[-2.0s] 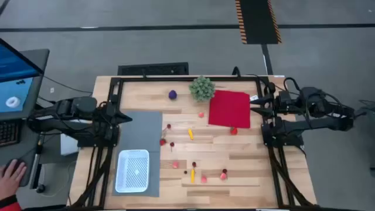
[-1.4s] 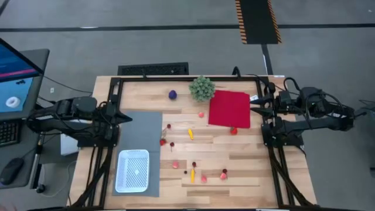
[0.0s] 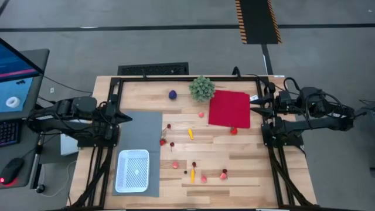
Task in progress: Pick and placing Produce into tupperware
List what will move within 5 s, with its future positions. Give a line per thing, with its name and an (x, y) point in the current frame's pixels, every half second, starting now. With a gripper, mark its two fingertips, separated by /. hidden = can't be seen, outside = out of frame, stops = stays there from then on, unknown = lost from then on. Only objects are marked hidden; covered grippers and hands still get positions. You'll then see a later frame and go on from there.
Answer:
robot's left gripper: (134, 119)/(134, 119) (135, 115)/(135, 115) (135, 111)/(135, 111) (137, 108)/(137, 108) (148, 109)/(148, 109) (158, 112)/(158, 112) (163, 114)/(163, 114) (164, 118)/(164, 118) stops
robot's right gripper: (249, 109)/(248, 102) (249, 108)/(249, 101) (251, 106)/(251, 99) (257, 100)/(255, 94) (239, 103)/(239, 97) (229, 122)/(230, 117) (233, 128)/(236, 121) (230, 128)/(232, 122) (229, 128)/(230, 122) (230, 126)/(231, 123) (229, 126)/(229, 126)

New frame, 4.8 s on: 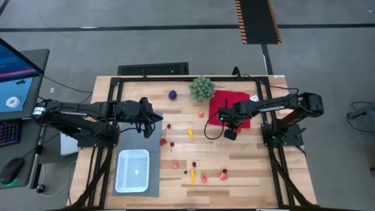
large red strawberry: (237, 129) (229, 133) (202, 132) (195, 137) (189, 142) (187, 143) (187, 144) (185, 144) (182, 144) (182, 147) (178, 149)
robot's left gripper: (164, 118)/(164, 118) (163, 116)/(163, 116) (146, 109)/(146, 109) (139, 115)/(139, 115) (148, 118)/(148, 118) (162, 120)/(162, 120) (173, 130)/(174, 137) (176, 136)/(174, 148) (176, 137)/(176, 149) (184, 141)/(183, 154) (184, 142)/(183, 153)
robot's right gripper: (230, 126)/(230, 125) (220, 125)/(220, 125) (198, 130)/(198, 130) (191, 139)/(191, 139) (187, 139)/(187, 139) (187, 139)/(187, 139) (185, 143)/(185, 142) (183, 142)/(183, 142) (181, 142)/(181, 142) (180, 144)/(180, 144) (177, 146)/(177, 146)

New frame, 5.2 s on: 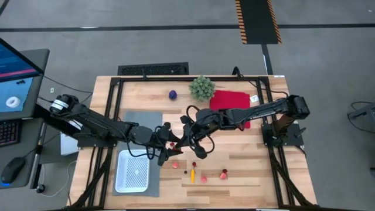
large red strawberry: (177, 149) (178, 149) (178, 151) (175, 150) (165, 148) (146, 156) (141, 161) (141, 165) (140, 167) (136, 158) (135, 158)
robot's left gripper: (184, 142)/(183, 152) (184, 143)/(184, 149) (184, 148)/(184, 148) (181, 148)/(181, 148) (170, 146)/(170, 146) (151, 151)/(151, 151) (140, 163)/(140, 163) (142, 165)/(142, 165) (141, 161)/(143, 166) (151, 145)/(153, 152) (159, 144)/(161, 153)
robot's right gripper: (176, 147)/(176, 147) (176, 148)/(176, 148) (176, 148)/(176, 148) (180, 149)/(178, 145) (197, 142)/(195, 135) (208, 149)/(206, 143) (208, 151)/(206, 145) (208, 152)/(206, 146) (208, 152)/(206, 146) (212, 151)/(211, 146) (227, 156)/(227, 151)

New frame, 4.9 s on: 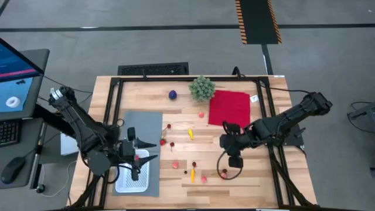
robot's left gripper: (158, 145)/(159, 154) (169, 148)/(172, 156) (176, 159)/(179, 167) (177, 162)/(179, 171) (178, 164)/(179, 174) (178, 165)/(179, 174) (178, 166)/(179, 175) (178, 166)/(179, 175) (178, 166)/(179, 175) (178, 166)/(179, 175) (176, 169)/(177, 179)
robot's right gripper: (225, 153)/(224, 148) (229, 176)/(228, 171) (225, 183)/(224, 178) (223, 181)/(222, 174) (220, 177)/(220, 170) (219, 175)/(218, 169) (218, 173)/(218, 166) (219, 173)/(218, 166) (219, 174)/(218, 168) (218, 175)/(218, 171) (213, 174)/(212, 169)

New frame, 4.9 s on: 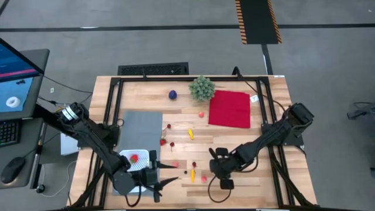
small pink peach: hidden (197, 170) (183, 171) (168, 171) (157, 168) (146, 166) (141, 165) (140, 163) stops
robot's left gripper: (177, 169)/(178, 178) (164, 183)/(164, 193) (157, 182)/(158, 191) (140, 193)/(140, 203) (133, 201)/outside (131, 210)/outside (131, 209)/outside (133, 208)/outside (151, 195)/(150, 206) (173, 181)/(172, 191) (185, 171)/(183, 180)
robot's right gripper: (216, 175)/(215, 170) (197, 173)/(195, 168) (184, 174)/(182, 169) (169, 174)/(167, 169) (151, 173)/(149, 169) (143, 169)/(141, 165) (143, 168)/(141, 161) (151, 167)/(147, 157) (178, 172)/(172, 161) (211, 187)/(206, 174) (245, 182)/(244, 168)

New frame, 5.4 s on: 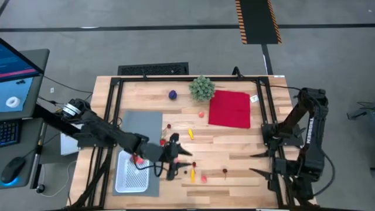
robot's left gripper: (193, 155)/(193, 163) (193, 154)/(193, 162) (182, 157)/(183, 163) (175, 157)/(178, 164) (173, 156)/(177, 165) (172, 156)/(177, 165) (173, 158)/(177, 167) (172, 161)/(175, 166) (176, 163)/(177, 168) (157, 155)/(159, 160) (139, 164)/(142, 169)
robot's right gripper: (249, 168)/(250, 155) (243, 161)/(245, 150) (237, 162)/(240, 151) (234, 159)/(238, 149) stops

